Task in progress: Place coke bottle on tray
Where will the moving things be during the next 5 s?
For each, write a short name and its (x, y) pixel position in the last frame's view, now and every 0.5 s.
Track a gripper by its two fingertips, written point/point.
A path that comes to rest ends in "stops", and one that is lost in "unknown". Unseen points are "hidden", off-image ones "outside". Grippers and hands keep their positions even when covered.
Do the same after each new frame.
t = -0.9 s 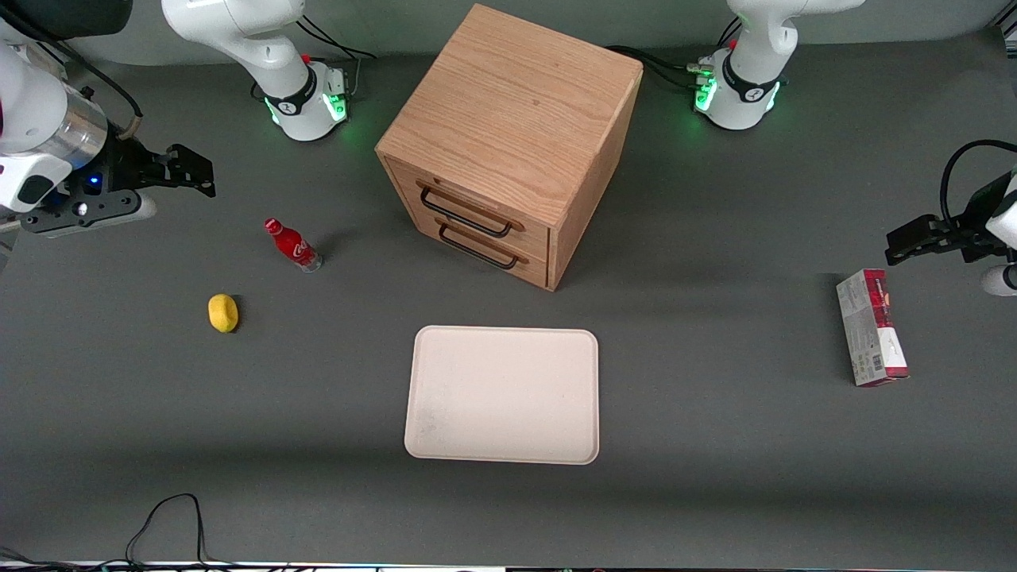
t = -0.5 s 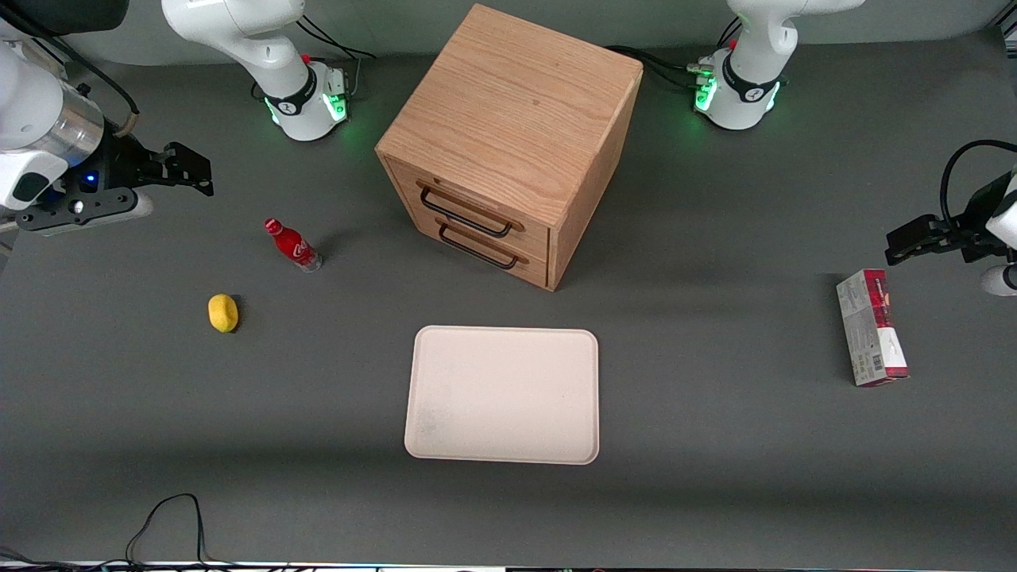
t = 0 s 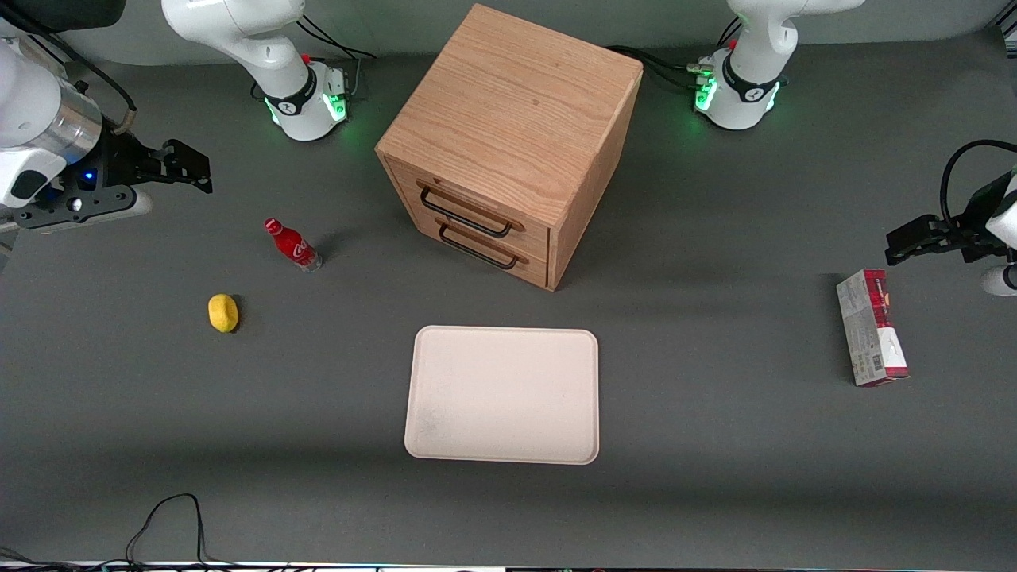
gripper: (147, 201)/(208, 188) (148, 198)/(208, 184) (148, 197)/(209, 184) (146, 172)/(206, 159) (160, 148)/(216, 135) (197, 191)/(248, 179) (243, 224)/(288, 214) (253, 235)/(296, 225) (251, 234)/(293, 226) (263, 233)/(288, 228) (269, 232)/(283, 230)

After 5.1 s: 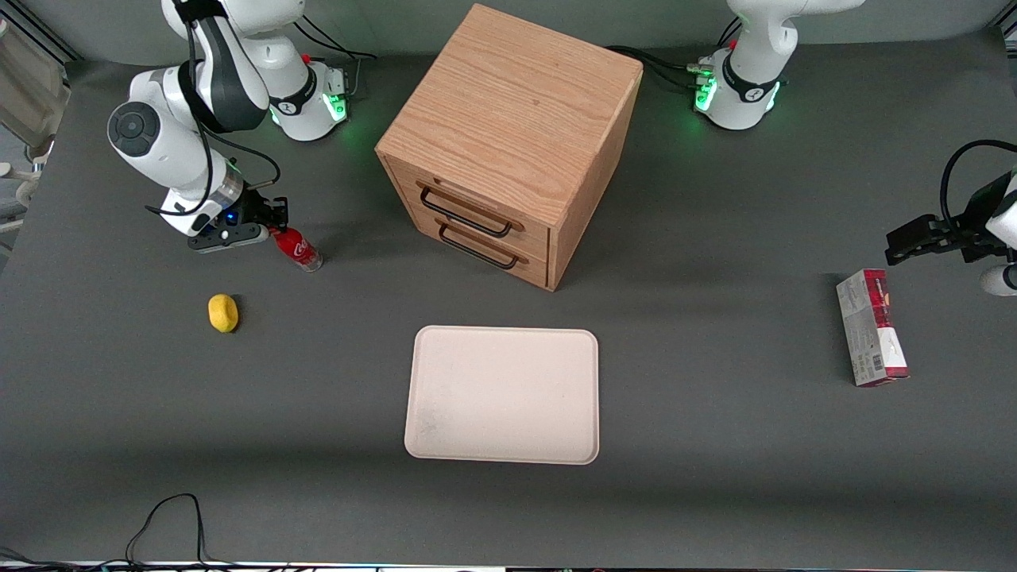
red coke bottle: (294, 246) (265, 230) (211, 227) (275, 279) (340, 331) (390, 379) (414, 412) (421, 417) stops
gripper: (269, 232)/(283, 229) (231, 212)/(247, 208) (160, 205)/(180, 202) (161, 229)/(182, 226) (295, 295)/(315, 296) (366, 370)/(383, 374) (390, 397)/(406, 401) (400, 401)/(416, 404) (385, 398)/(428, 407) (365, 386)/(414, 397) (274, 335)/(329, 334)

